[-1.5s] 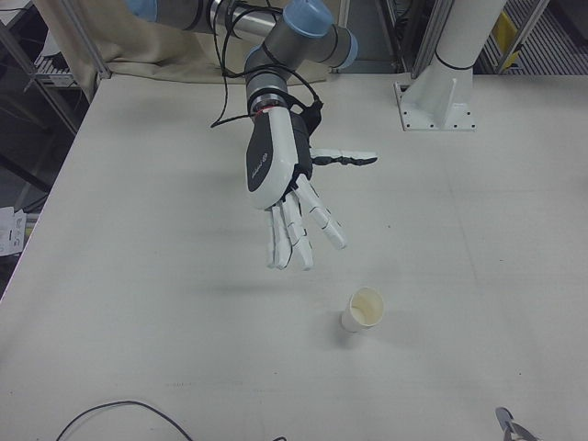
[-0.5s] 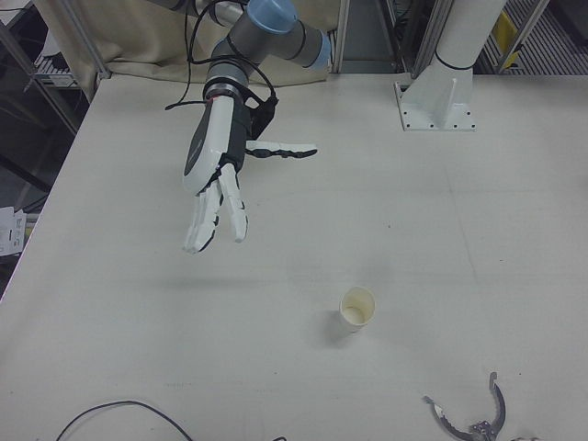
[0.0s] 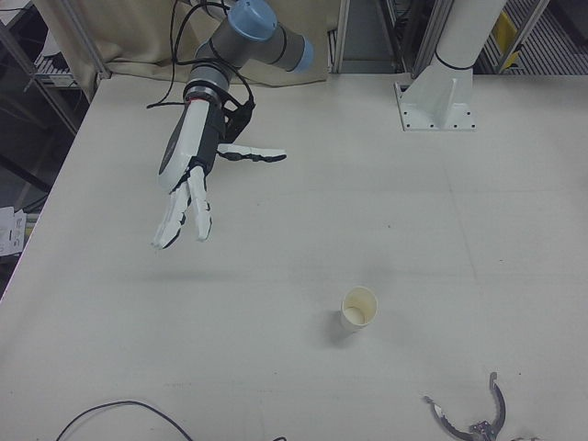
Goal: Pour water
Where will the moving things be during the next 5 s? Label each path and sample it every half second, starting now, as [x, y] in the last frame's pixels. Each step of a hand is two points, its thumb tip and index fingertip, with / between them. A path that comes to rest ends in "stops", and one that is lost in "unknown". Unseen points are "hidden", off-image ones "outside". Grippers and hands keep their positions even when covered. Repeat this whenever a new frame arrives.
left robot hand: [286, 155]/[202, 240] [276, 162]/[192, 247] [267, 169]/[182, 255] [257, 176]/[172, 262] [259, 177]/[176, 263] [261, 177]/[179, 264] [261, 178]/[180, 265] [260, 179]/[179, 266] [259, 179]/[179, 266] [260, 179]/[180, 266] [275, 195]/[203, 282]

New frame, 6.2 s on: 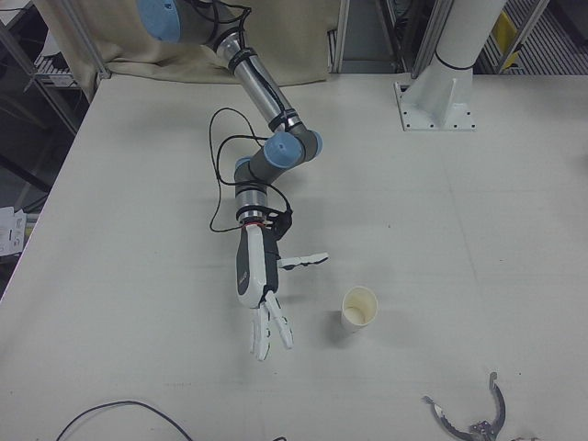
white paper cup: [358, 309] [358, 309] [359, 309] [361, 310] [363, 310] [364, 308] [365, 303] [369, 298] [376, 294] [383, 287] [389, 277]
left robot hand: [328, 256]/[289, 347] [322, 263]/[285, 345] [332, 271]/[298, 348] [352, 279]/[321, 352] [370, 284]/[342, 355] [380, 282]/[357, 346] [387, 279]/[369, 328] [394, 276]/[377, 319] [402, 275]/[383, 316] [410, 268]/[390, 311] [418, 258]/[397, 304]

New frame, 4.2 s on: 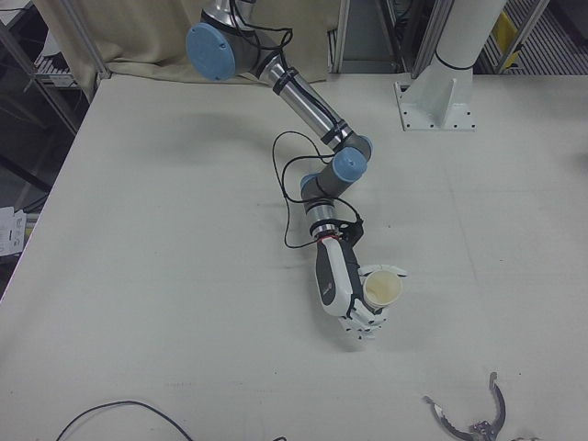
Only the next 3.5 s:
white paper cup: [379, 292] [386, 282] [402, 264] [455, 216] [473, 207] [491, 198] [476, 189] [453, 181]
beige mug: hidden hidden [524, 221] [506, 217] [503, 217] [501, 217] hidden hidden
left robot hand: [406, 274]/[386, 315] [414, 263]/[393, 308] [430, 244]/[412, 293] [479, 197]/[481, 244] [497, 189]/[526, 220] [514, 181]/[571, 197] [490, 173]/[536, 202] [455, 165]/[480, 217]
right robot hand: outside outside [510, 200]/[511, 232] [493, 197]/[493, 228] [490, 196]/[489, 227] [487, 196]/[486, 227] outside outside

